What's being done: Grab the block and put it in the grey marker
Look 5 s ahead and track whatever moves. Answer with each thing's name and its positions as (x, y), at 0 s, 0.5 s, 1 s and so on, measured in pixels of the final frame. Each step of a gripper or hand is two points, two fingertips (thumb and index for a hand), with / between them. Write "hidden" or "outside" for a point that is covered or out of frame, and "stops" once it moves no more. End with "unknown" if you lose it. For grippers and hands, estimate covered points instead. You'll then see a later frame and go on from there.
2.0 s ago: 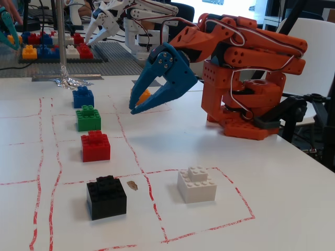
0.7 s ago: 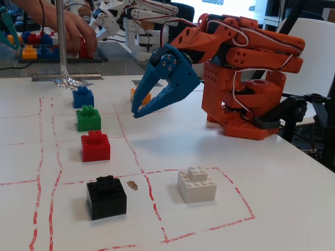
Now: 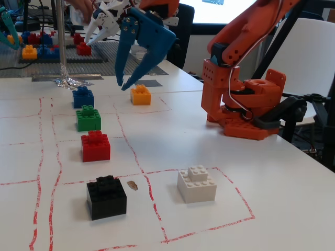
blue toy block: (83, 97) (83, 97) (83, 97) (83, 97) (84, 97) (86, 96) (86, 96) (86, 96) (91, 94) (97, 91) (106, 76)
human hand: (84, 18)/(91, 22) (81, 17)/(88, 22) (39, 53)/(58, 55) (44, 56)/(68, 53) outside outside outside (28, 33)/(46, 42) (40, 29)/(56, 35) (55, 23)/(68, 26) (62, 25)/(75, 26)
gripper: (126, 89)/(126, 89) (109, 82)/(109, 82) (103, 86)/(106, 85) (104, 93)/(128, 88) (86, 91)/(117, 88) (87, 97)/(118, 94) (81, 101)/(113, 99) (82, 107)/(111, 105) (85, 106)/(102, 105) (93, 104)/(109, 103) (101, 87)/(116, 85)

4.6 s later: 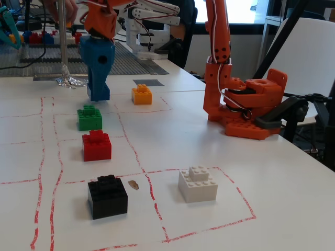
blue toy block: (98, 90) (108, 73) (118, 55) (129, 44) (145, 57) (148, 76) stops
human hand: (58, 22)/(71, 25) (63, 25)/(76, 27) (68, 29)/(82, 29) (73, 29)/(88, 27) (76, 19)/(91, 16) outside outside outside outside outside outside
gripper: (94, 100)/(110, 99) (105, 81)/(119, 79) (122, 58)/(126, 54) (141, 55)/(141, 51) (155, 70)/(154, 67) (156, 86)/(154, 82) (160, 85)/(156, 80) (160, 68)/(154, 64) (160, 72)/(151, 67) (135, 91)/(134, 89) (134, 118)/(134, 118)

